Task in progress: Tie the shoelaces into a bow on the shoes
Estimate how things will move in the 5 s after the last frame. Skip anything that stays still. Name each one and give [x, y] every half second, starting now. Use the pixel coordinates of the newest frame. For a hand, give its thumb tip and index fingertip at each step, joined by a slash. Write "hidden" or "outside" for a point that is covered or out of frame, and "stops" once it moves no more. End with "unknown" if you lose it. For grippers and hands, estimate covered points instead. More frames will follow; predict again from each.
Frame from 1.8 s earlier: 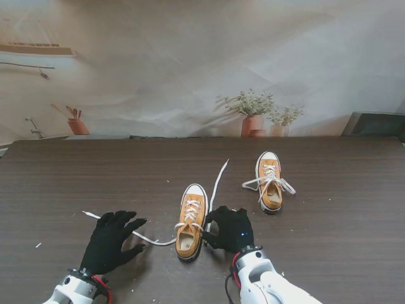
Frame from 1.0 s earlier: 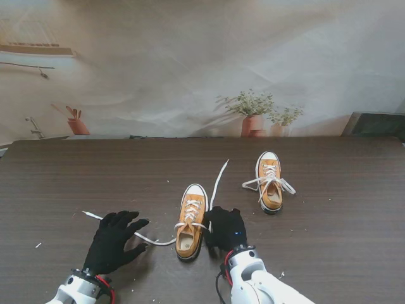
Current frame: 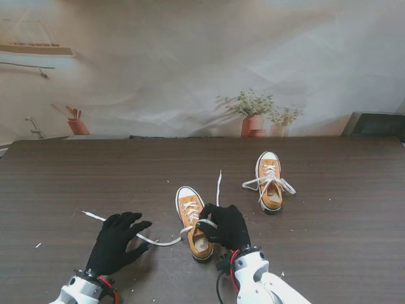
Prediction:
orange canvas sneaker: [194, 224] [194, 225] [195, 228] [197, 231] [198, 233] [201, 234] [205, 236] stops
white shoelace: [179, 219] [180, 222] [180, 225] [181, 228] [181, 229] [183, 229] [185, 229] [187, 229] [190, 229] [192, 229] [195, 229]
left black-gloved robot hand: [153, 244]/[152, 223] [154, 246]/[153, 225] [164, 249]/[162, 227] [174, 252]/[171, 228] [183, 248]/[180, 231] [187, 245]/[186, 229] [189, 236]/[186, 225] [188, 223]/[181, 218] [185, 215]/[180, 208] [186, 221]/[188, 205] [193, 237]/[199, 215]
right black-gloved robot hand: [197, 225]/[200, 218] [194, 229]/[197, 223] [201, 239]/[204, 233] [207, 249]/[210, 242] [210, 251]/[212, 244] [208, 253]/[210, 246] [206, 253]/[209, 246] [207, 250]/[209, 243] [209, 245]/[211, 237] [211, 233]/[211, 225] [208, 222]/[208, 215]

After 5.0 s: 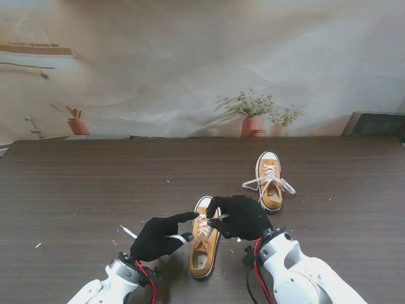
left black-gloved robot hand: [193, 237]/[199, 215] [211, 240]/[211, 218] [213, 235]/[212, 220] [206, 227]/[207, 217] [209, 223]/[206, 216] [209, 223]/[203, 217] [206, 227]/[200, 219] [190, 230]/[188, 220] [178, 231]/[176, 220] [173, 221]/[171, 210] [173, 217]/[171, 207]
right black-gloved robot hand: [208, 222]/[208, 215] [203, 225]/[201, 217] [199, 227]/[197, 217] [202, 241]/[202, 232] [217, 237]/[210, 220] [216, 236]/[206, 208] [212, 232]/[201, 197] [213, 233]/[208, 201] [216, 225]/[222, 192] [216, 212]/[221, 186] [215, 203]/[213, 192]

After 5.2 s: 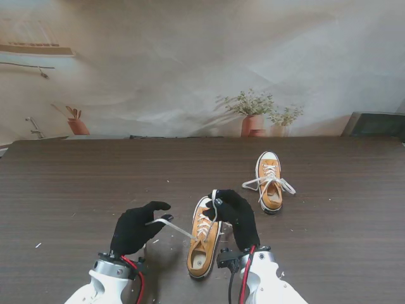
white shoelace: [193, 224] [197, 222] [202, 215] [208, 210] [215, 207] [220, 209] [222, 210] [217, 210] [211, 214] [211, 215] [209, 212]
left black-gloved robot hand: [173, 217]/[171, 207] [185, 206]/[184, 195] [210, 185]/[208, 173] [236, 171]/[234, 160] [257, 167]/[255, 156] [266, 177]/[264, 165] [267, 185]/[269, 163] [258, 186]/[264, 160] [231, 188]/[242, 163] [223, 189]/[230, 165] [201, 173]/[204, 161]
right black-gloved robot hand: [215, 201]/[209, 195] [205, 212]/[212, 203] [205, 207]/[208, 201] [204, 206]/[201, 201] [208, 206]/[205, 200] [213, 207]/[209, 202] [213, 209]/[209, 203] [208, 211]/[208, 204] [209, 211]/[210, 203] [212, 209]/[214, 202] [212, 209]/[215, 202]

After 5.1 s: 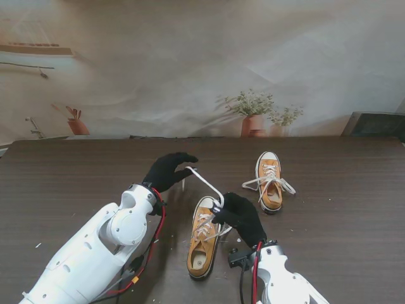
white shoelace: [208, 211] [205, 209] [204, 211] [204, 215] [205, 219] stops
left black-gloved robot hand: [196, 169]/[198, 160] [175, 164]/[175, 156] [173, 171]/[173, 163] [160, 190]/[167, 180] [145, 207]/[154, 190] [164, 215]/[169, 199] [187, 217]/[191, 205] [202, 215]/[204, 200] [206, 216]/[208, 198] [207, 215]/[211, 194] [205, 217]/[202, 202]
right black-gloved robot hand: [212, 209]/[215, 203] [213, 208]/[216, 202] [213, 208]/[215, 201] [212, 208]/[215, 201] [211, 208]/[214, 201] [209, 209]/[212, 201] [207, 211]/[209, 203] [204, 214]/[207, 205] stops

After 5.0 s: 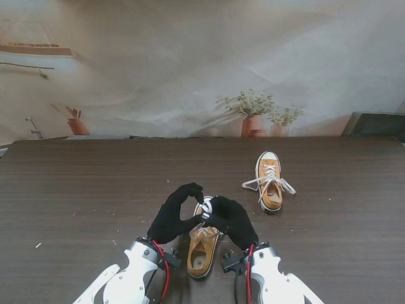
left black-gloved robot hand: [205, 217]/[202, 202] [204, 216]/[199, 206] [206, 216]/[204, 204] [206, 215]/[207, 202] [202, 206]/[205, 198] [191, 190]/[193, 187] [177, 193]/[178, 188] [174, 230]/[175, 224] [173, 264]/[173, 234] [187, 255]/[186, 226] [204, 237]/[203, 217]
right black-gloved robot hand: [202, 215]/[205, 206] [202, 215]/[204, 206] [202, 215]/[205, 206] [203, 214]/[206, 205] [202, 214]/[206, 204] [205, 211]/[208, 201] [208, 206]/[212, 197] [211, 204]/[213, 195] [211, 205]/[211, 196] [210, 207]/[209, 198] [207, 209]/[208, 200]

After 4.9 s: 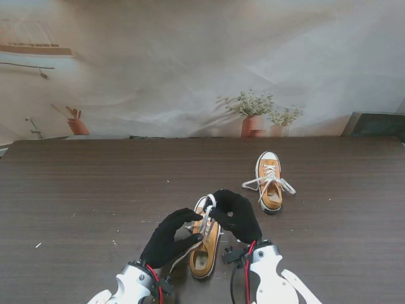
left black-gloved robot hand: [202, 237]/[202, 217] [207, 240]/[203, 221] [207, 241]/[201, 225] [206, 239]/[201, 226] [204, 238]/[202, 229] [204, 241]/[210, 231] [203, 243]/[212, 224] [205, 245]/[213, 231] [203, 243]/[208, 223] [200, 242]/[203, 217] [201, 242]/[201, 221]
right black-gloved robot hand: [208, 209]/[208, 199] [207, 210]/[207, 200] [207, 208]/[207, 199] [207, 203]/[208, 195] [207, 200]/[208, 191] [203, 201]/[205, 193] [204, 202]/[205, 193] [201, 202]/[202, 194] [201, 203]/[201, 194] [201, 204]/[201, 196] [201, 207]/[200, 198]

